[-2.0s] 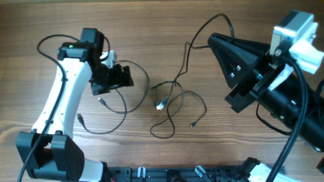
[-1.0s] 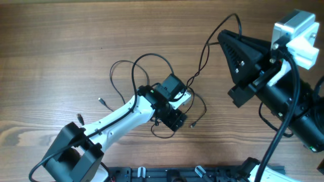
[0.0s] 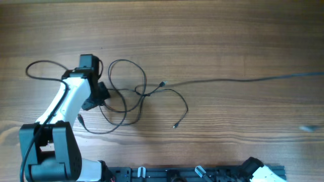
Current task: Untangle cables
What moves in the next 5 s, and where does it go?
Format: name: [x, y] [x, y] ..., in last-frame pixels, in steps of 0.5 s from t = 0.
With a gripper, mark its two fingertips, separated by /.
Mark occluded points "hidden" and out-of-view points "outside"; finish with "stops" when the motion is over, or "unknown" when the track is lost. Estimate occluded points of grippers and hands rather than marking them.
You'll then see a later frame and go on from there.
black cable with silver USB plug: [248, 82] [269, 84] [277, 86] [230, 92] [211, 94] [196, 88] [186, 85] [186, 85] [186, 86] [193, 81] [291, 33]
thin black cable: [144, 104] [146, 107] [147, 110] [150, 108] stops
robot's left gripper: [97, 103]/[97, 103] [80, 111]/[80, 111] [112, 101]/[112, 101] [127, 100]/[127, 100] [127, 101]/[127, 101] [122, 103]/[131, 102] [116, 106]/[137, 103] [115, 108]/[136, 105] stops
robot's right gripper: outside outside outside [233, 33]/[233, 33] [220, 32]/[220, 32] [196, 76]/[221, 68] [192, 81]/[211, 69] [189, 78]/[203, 65] [190, 77]/[198, 69] [207, 71]/[207, 71] outside

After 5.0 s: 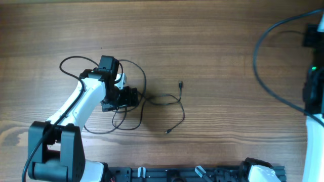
black cable with silver USB plug: [291, 33] [313, 66] [313, 61] [314, 70] [315, 82] stops
robot's left gripper: [118, 108]/[138, 104] [118, 108]/[138, 104] [118, 109]/[139, 105] [118, 108]/[139, 104] [119, 104]/[140, 100] [116, 89]/[137, 83] [69, 91]/[95, 75] [69, 94]/[95, 78] stops
robot's right gripper: outside outside outside outside outside [223, 59]/[243, 62] [167, 110]/[170, 89] [159, 120]/[158, 101] [155, 115]/[156, 94] [171, 111]/[174, 89] [167, 104]/[171, 81]

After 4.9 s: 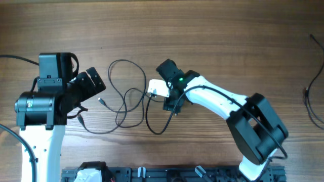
thin black cable: [148, 104] [149, 103] [150, 103] [152, 101] [165, 75] [283, 14] hidden [321, 106] [319, 107] stops
robot's left gripper: [70, 93]/[98, 79] [70, 93]/[98, 79] [73, 92]/[101, 80] [74, 92]/[101, 80] [74, 92]/[101, 80] [74, 95]/[101, 83] [74, 96]/[102, 84] [74, 97]/[102, 85] [74, 97]/[102, 85] [74, 89]/[102, 78] [94, 95]/[117, 89]
robot's right gripper: [169, 106]/[172, 83] [173, 98]/[177, 75] [173, 102]/[178, 81] [174, 94]/[174, 94] [191, 50]/[191, 50] outside outside outside [288, 40]/[285, 62] [171, 94]/[184, 80] [145, 88]/[156, 61]

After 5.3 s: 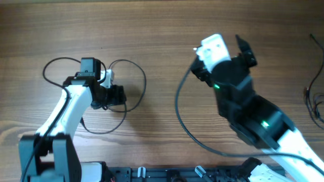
thicker dark grey cable: [116, 98] [127, 95] [152, 93] [159, 93] [159, 93] [159, 93] [159, 93] [159, 93] [162, 96] [169, 95] [198, 83]
robot's left gripper: [109, 103]/[126, 100] [142, 97]/[150, 100] [176, 96]/[190, 108] [88, 71]/[111, 65] [73, 96]/[92, 85] [83, 100]/[101, 91] stops
robot's right gripper: [202, 52]/[236, 37] [186, 75]/[213, 53] [198, 71]/[227, 51] [200, 81]/[230, 73] [166, 89]/[180, 107] [175, 102]/[186, 110] [169, 98]/[186, 110] [170, 107]/[190, 118] [176, 116]/[191, 125] [189, 109]/[189, 109] [262, 47]/[262, 47]

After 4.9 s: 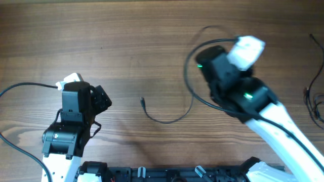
thicker dark grey cable: [188, 81] [251, 92] [273, 95] [273, 96] [274, 96] [280, 97] [298, 96] [312, 95] stops
robot's left gripper: [82, 100]/[102, 90] [82, 103]/[102, 93] [83, 104]/[104, 93] [84, 103]/[105, 92] [85, 104]/[107, 93] [85, 104]/[107, 93] [87, 104]/[109, 94] [88, 106]/[109, 97] [81, 122]/[103, 115] stops
robot's right gripper: [235, 54]/[236, 54] outside [307, 77]/[303, 97] [266, 74]/[269, 97] [263, 94]/[268, 113] [309, 74]/[309, 74] outside [285, 45]/[296, 65] [243, 122]/[277, 99] outside/[286, 180] outside

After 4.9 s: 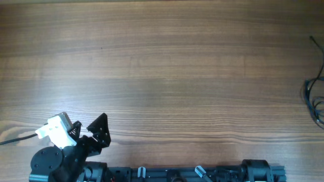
robot's left gripper: [80, 121]/[104, 114] [81, 123]/[105, 116] [81, 124]/[105, 116] [81, 125]/[106, 117] [81, 127]/[106, 119] [80, 125]/[106, 117] [86, 104]/[109, 104] [89, 87]/[111, 85] [79, 90]/[102, 89] [89, 98]/[113, 96] [89, 98]/[113, 96]
robot's right gripper: outside outside [278, 181]/outside [241, 98]/[277, 87] [240, 91]/[265, 92] stops

